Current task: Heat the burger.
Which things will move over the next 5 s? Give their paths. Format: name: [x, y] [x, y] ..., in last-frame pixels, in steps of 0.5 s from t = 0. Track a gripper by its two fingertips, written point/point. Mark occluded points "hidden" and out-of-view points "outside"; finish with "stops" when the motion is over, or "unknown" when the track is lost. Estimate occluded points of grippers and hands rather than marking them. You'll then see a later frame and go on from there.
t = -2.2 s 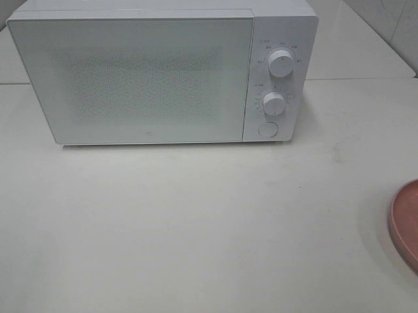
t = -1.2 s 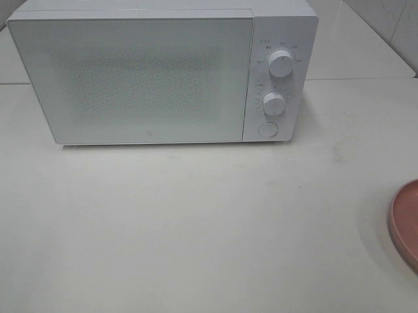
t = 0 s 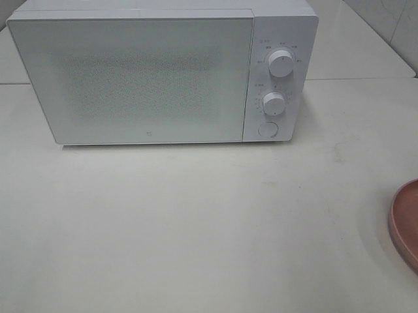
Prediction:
black robot gripper: outside outside [388, 86]/[396, 85] [333, 122]/[340, 121] [301, 139]/[307, 138] [284, 144]/[289, 143] [274, 141]/[279, 141] [285, 132]/[288, 136] [292, 141]/[294, 146] [288, 149]/[289, 154] [279, 147]/[281, 152]

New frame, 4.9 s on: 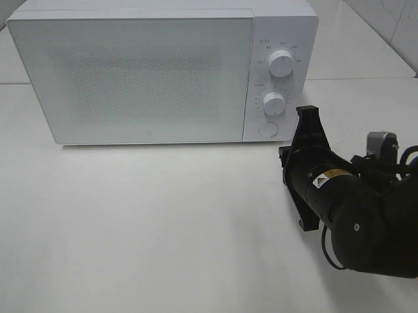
white microwave door: [138, 81] [138, 81] [138, 81] [138, 81] [128, 97] [118, 113] [106, 128] [93, 136] stops
black robot gripper: [281, 149]/[282, 155] [273, 138]/[274, 143] [268, 131]/[268, 136] [267, 128]/[268, 133] [266, 128]/[266, 132] [264, 127]/[265, 131] [263, 125]/[263, 130] [264, 123]/[265, 128] [271, 126]/[273, 129] [280, 151]/[289, 149] [289, 175]/[305, 168]

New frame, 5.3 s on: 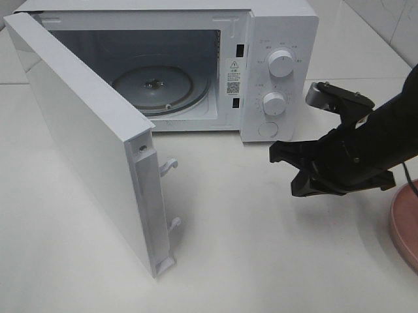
black robot gripper: [294, 190]/[315, 180] [331, 210]/[358, 196] [368, 230]/[401, 212] [370, 239]/[408, 220] [364, 246]/[405, 226] [363, 255]/[406, 232] [380, 254]/[408, 237] [399, 251]/[409, 241] [408, 244]/[414, 236] [413, 236]/[417, 228] [413, 223]/[417, 216]

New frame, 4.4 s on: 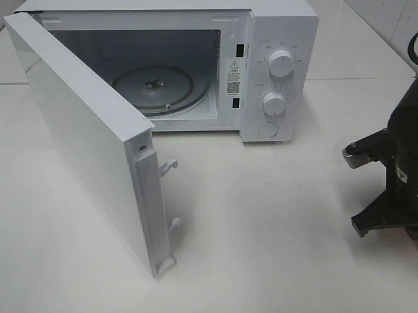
pink plate: hidden hidden hidden [411, 180] [392, 182] [372, 184] [332, 178] [297, 174] [279, 162] [266, 159] [250, 166]
burger with lettuce: hidden hidden hidden hidden hidden [366, 160] [315, 150] [276, 146] [257, 134] [244, 132] [231, 140]
black robot gripper: [413, 239]/[417, 231] [413, 225]/[417, 218] [412, 216]/[417, 208] [411, 207]/[416, 197] [406, 195]/[410, 182] [401, 183]/[405, 167] [362, 173]/[364, 157] [331, 167]/[331, 152] [314, 149]/[313, 134] [306, 138]/[304, 125] [300, 140]/[297, 126]

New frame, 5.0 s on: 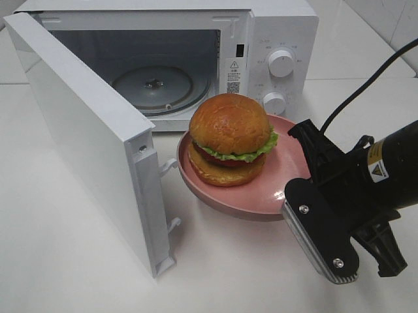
pink plate: [250, 166] [236, 166] [217, 148] [198, 131] [182, 118] [170, 110] [163, 105] [159, 94] [156, 85] [153, 80] [155, 80]
burger with lettuce: [231, 140] [219, 140] [200, 123] [181, 106] [165, 95] [152, 89] [145, 86] [143, 75] [140, 67] [137, 63] [139, 62]
black robot gripper: [300, 140]/[297, 126] [292, 138]/[290, 125] [267, 120]/[265, 107] [242, 101]/[240, 89] [220, 89]/[219, 77] [202, 81]/[200, 70] [191, 76]/[188, 65] [183, 68]/[181, 58] [176, 62]/[174, 52] [172, 59]/[170, 49] [171, 59]/[169, 50]

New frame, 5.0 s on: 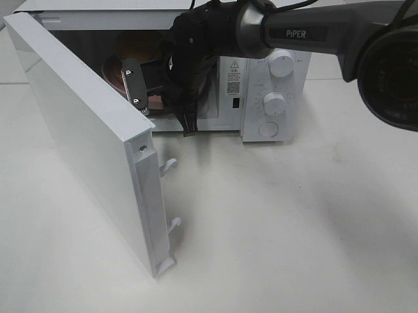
black robot gripper: [171, 59]/[169, 50] [173, 60]/[172, 48] [175, 88]/[174, 43] [185, 112]/[187, 38] [205, 123]/[209, 35] [230, 143]/[247, 44] [251, 160]/[287, 77] [318, 203]/[358, 119] outside outside outside

